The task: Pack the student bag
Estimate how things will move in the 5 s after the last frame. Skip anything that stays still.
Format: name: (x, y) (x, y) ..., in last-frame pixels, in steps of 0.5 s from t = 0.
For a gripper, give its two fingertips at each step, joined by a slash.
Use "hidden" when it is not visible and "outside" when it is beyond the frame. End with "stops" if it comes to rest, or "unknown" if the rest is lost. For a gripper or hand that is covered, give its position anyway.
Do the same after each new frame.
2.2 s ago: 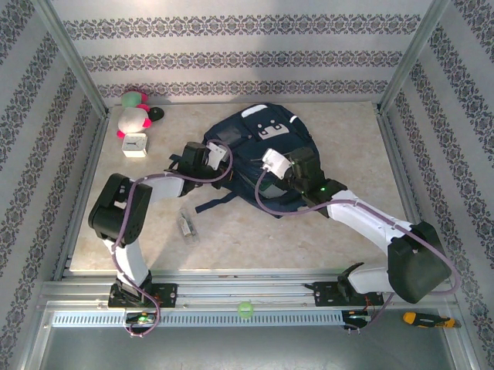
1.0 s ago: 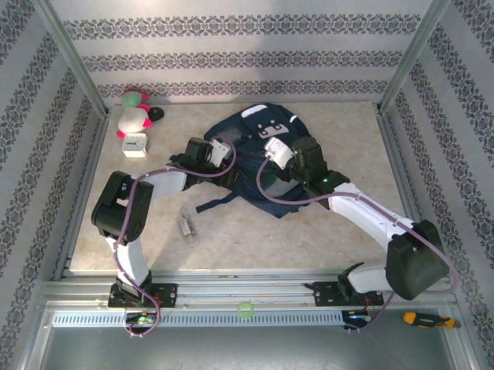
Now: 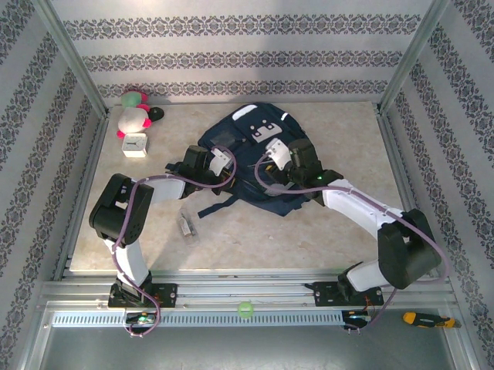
navy blue backpack: (257, 157) (256, 157) (249, 160) (247, 160) (246, 160) (246, 160) (246, 161) stops
robot's left gripper: (233, 179)/(234, 179) (232, 182)/(232, 182) (240, 195)/(240, 195) (248, 197)/(254, 206) (225, 169)/(232, 188) (231, 175)/(232, 191) (239, 182)/(239, 182) stops
robot's right gripper: (269, 167)/(280, 157) (280, 181)/(295, 183) (277, 183)/(286, 188) (277, 174)/(289, 180) (272, 182)/(286, 183) (269, 195)/(281, 195) (277, 188)/(288, 188) (254, 196)/(266, 196) (252, 184)/(264, 185) (263, 184)/(263, 184) (295, 182)/(295, 182)

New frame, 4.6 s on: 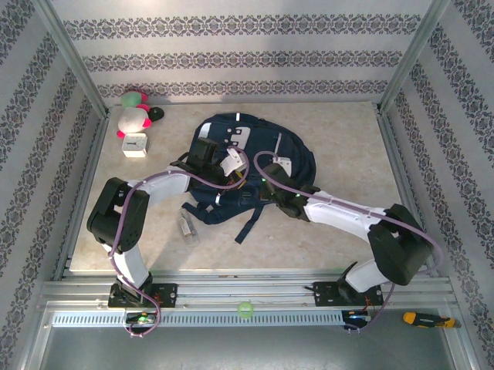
robot's left gripper: (243, 180)/(243, 180) (238, 180)/(240, 183) (196, 169)/(211, 169) (192, 172)/(206, 167) (211, 157)/(226, 166) (258, 185)/(259, 203) (250, 188)/(250, 189) (240, 188)/(241, 201) (270, 186)/(269, 200) (270, 190)/(270, 190) (244, 193)/(244, 194)
robot's right gripper: (270, 183)/(270, 183) (293, 183)/(293, 183) (285, 193)/(285, 193) (276, 200)/(276, 200) (273, 200)/(273, 200) (273, 200)/(273, 200) (288, 192)/(288, 192) (287, 196)/(287, 196) (285, 196)/(285, 196) (289, 194)/(289, 194) (297, 194)/(297, 194)

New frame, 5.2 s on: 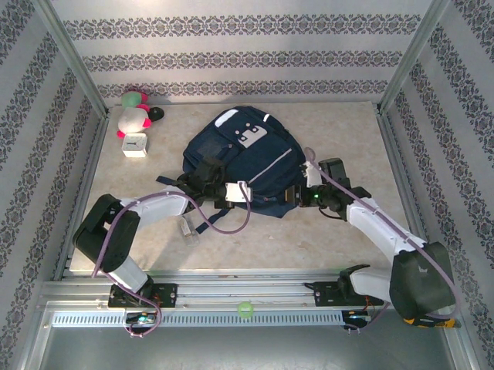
navy blue backpack: (245, 160) (245, 161) (245, 161) (245, 161) (245, 161) (245, 161) (244, 164) (243, 167) (248, 165) (254, 162) (258, 161)
robot's left gripper: (243, 193)/(243, 193) (250, 185)/(250, 206) (255, 188)/(255, 194) (255, 188)/(256, 190) (256, 188)/(256, 190) (256, 188)/(257, 189) (247, 186)/(247, 188) (214, 167)/(228, 179) (190, 177)/(206, 173) (207, 158)/(221, 153) (215, 145)/(230, 156)
robot's right gripper: (287, 195)/(294, 195) (275, 193)/(286, 196) (275, 190)/(286, 193) (273, 195)/(283, 195) (266, 199)/(277, 196) (272, 195)/(272, 194) (292, 188)/(292, 188) (284, 197)/(284, 197) (279, 200)/(279, 200) (273, 203)/(273, 203) (271, 203)/(271, 203)

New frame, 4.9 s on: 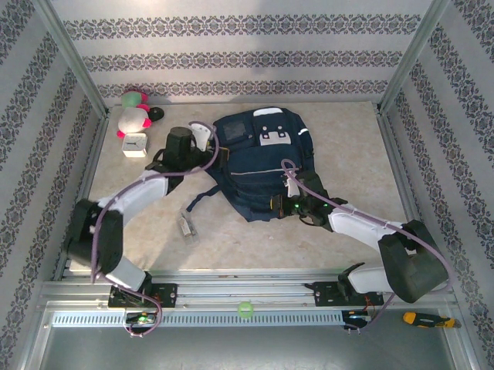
navy blue backpack: (259, 161) (257, 161) (256, 161) (249, 163) (246, 166) (243, 168) (238, 178) (236, 181) stops
robot's left gripper: (209, 144)/(226, 151) (259, 189)/(259, 209) (261, 189)/(261, 197) (243, 188)/(243, 188) (252, 184)/(254, 204) (264, 186)/(265, 194) (249, 197)/(249, 199) (246, 203)/(246, 204) (247, 189)/(251, 209) (202, 164)/(221, 171) (199, 185)/(216, 185)
robot's right gripper: (272, 203)/(272, 203) (270, 203)/(270, 203) (270, 201)/(270, 201) (285, 194)/(285, 194) (279, 198)/(279, 198) (280, 198)/(280, 198) (284, 189)/(284, 189) (284, 179)/(284, 179) (302, 164)/(313, 168) (274, 195)/(285, 198) (264, 200)/(272, 202)

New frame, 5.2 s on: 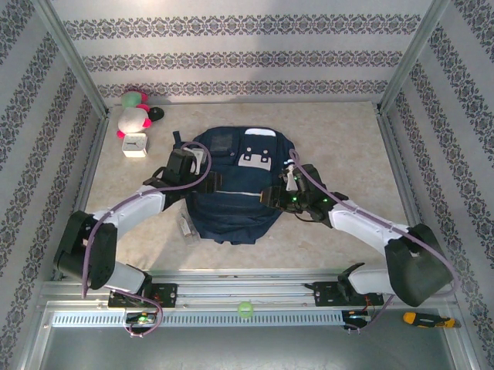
robot's left gripper: (198, 176)/(217, 179) (239, 178)/(246, 201) (248, 193)/(248, 206) (238, 195)/(238, 195) (237, 192)/(237, 193) (238, 192)/(238, 193) (238, 192)/(238, 192) (238, 191)/(238, 192) (239, 191)/(239, 191) (243, 190)/(243, 191) (255, 185)/(260, 193)
robot's right gripper: (262, 198)/(272, 201) (281, 187)/(293, 186) (281, 190)/(294, 184) (271, 192)/(281, 183) (265, 194)/(269, 181) (264, 195)/(265, 186) (268, 199)/(269, 188) (264, 195)/(265, 183) (262, 195)/(263, 190) (265, 192)/(265, 192) (273, 198)/(273, 198)

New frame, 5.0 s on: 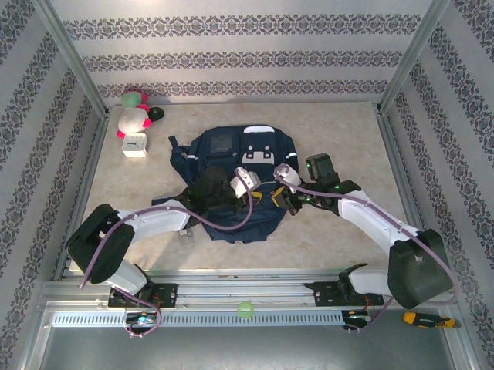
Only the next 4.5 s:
navy blue backpack: (240, 181) (242, 181) (248, 181) (258, 182) (262, 183) (264, 183) stops
robot's left gripper: (255, 185)/(260, 193) (216, 176)/(231, 180) (212, 201)/(216, 200) (225, 194)/(225, 194) (224, 193)/(224, 192) (224, 192)/(232, 190) (221, 193)/(229, 192) (225, 196)/(236, 196) (232, 197)/(244, 199) (242, 201)/(249, 203)
robot's right gripper: (272, 198)/(272, 198) (277, 195)/(277, 195) (272, 203)/(272, 203) (256, 210)/(256, 210) (237, 209)/(242, 208) (250, 207)/(260, 199) (266, 211)/(271, 196) (267, 193)/(267, 193) (267, 190)/(268, 190) (267, 188)/(267, 188)

